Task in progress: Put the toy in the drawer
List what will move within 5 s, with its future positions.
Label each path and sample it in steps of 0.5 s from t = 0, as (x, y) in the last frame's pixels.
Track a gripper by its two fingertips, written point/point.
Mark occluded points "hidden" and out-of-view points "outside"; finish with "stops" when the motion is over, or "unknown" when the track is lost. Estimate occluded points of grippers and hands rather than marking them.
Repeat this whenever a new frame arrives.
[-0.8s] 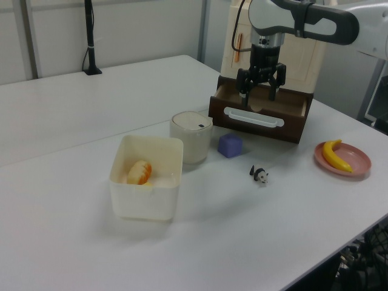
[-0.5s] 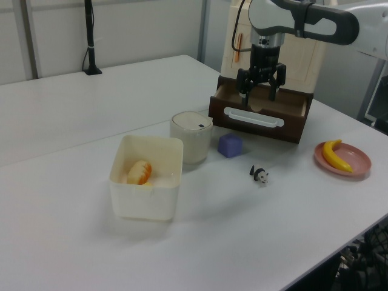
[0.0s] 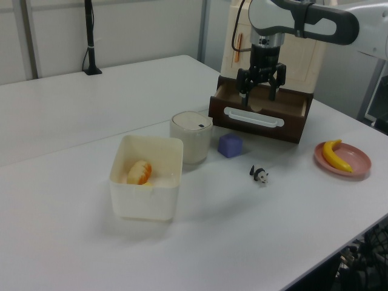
black and white panda toy: (259, 175) (259, 175) (259, 175) (259, 175) (259, 175) (259, 175) (259, 175) (259, 153) (255, 119) (261, 95) (266, 99)
gripper: (270, 100)/(246, 105) (270, 101)/(246, 106) (270, 107)/(246, 112) (270, 115)/(247, 121) (271, 134)/(249, 143) (277, 155)/(257, 166) (274, 166)/(256, 177) (266, 165)/(258, 169) (256, 117)/(246, 120) (266, 91)/(256, 92) (269, 106)/(260, 107)

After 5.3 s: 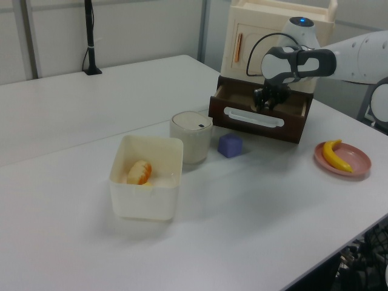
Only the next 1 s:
gripper: (269, 111)/(259, 112) (277, 98)/(254, 100) (268, 100)/(245, 106)

